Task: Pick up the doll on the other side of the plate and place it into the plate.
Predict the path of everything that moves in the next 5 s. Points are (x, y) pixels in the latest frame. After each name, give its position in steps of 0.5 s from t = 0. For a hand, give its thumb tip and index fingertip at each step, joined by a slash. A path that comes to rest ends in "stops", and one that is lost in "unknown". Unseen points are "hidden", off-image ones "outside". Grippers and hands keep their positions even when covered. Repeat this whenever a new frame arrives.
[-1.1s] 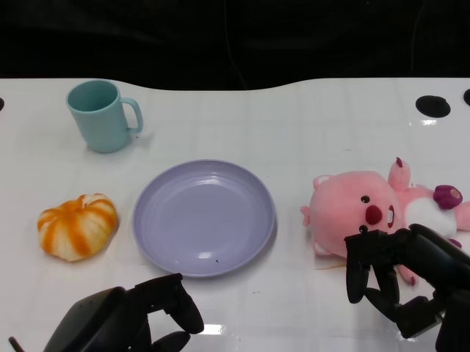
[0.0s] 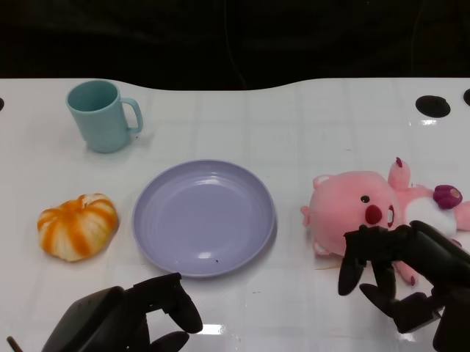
pink plush doll: (383, 216) (383, 216) (383, 216) (383, 215) (380, 211) (373, 207) (361, 205) (349, 204) (308, 194) (267, 184) (231, 190)
left robot hand: (187, 335)/(198, 331) (187, 333)/(198, 328) (186, 332)/(196, 329) (184, 334)/(195, 332) (189, 337)/(200, 334) (195, 339)/(206, 336) (199, 338)/(210, 335) (200, 338)/(211, 335) (203, 339)/(214, 336) (205, 340)/(216, 337) (215, 344)/(227, 342)
right robot hand: (361, 286)/(342, 294) (348, 263)/(318, 215) (365, 252)/(338, 158) (368, 235)/(343, 148) (361, 220)/(345, 156) (352, 204)/(344, 160) (344, 200)/(336, 163) (335, 211)/(324, 162) (293, 208)/(281, 151) (251, 205)/(237, 139) (222, 208)/(194, 146)

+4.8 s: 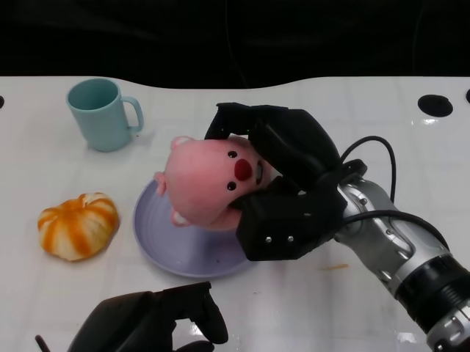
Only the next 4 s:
pink plush doll: (239, 186) (218, 195) (210, 200) (213, 202) stops
left robot hand: (212, 344)/(224, 342) (218, 343)/(230, 342) (219, 343)/(232, 342) (218, 343)/(230, 342) (214, 343)/(227, 341) (208, 341)/(220, 339) (202, 339)/(214, 337) (196, 341)/(209, 338) (192, 344)/(204, 340)
right robot hand: (229, 205)/(206, 143) (212, 214)/(177, 151) (218, 213)/(176, 144) (239, 207)/(194, 128) (267, 212)/(223, 140) (305, 233)/(270, 194) (343, 255)/(316, 248) (362, 266)/(343, 275) (369, 270)/(358, 283)

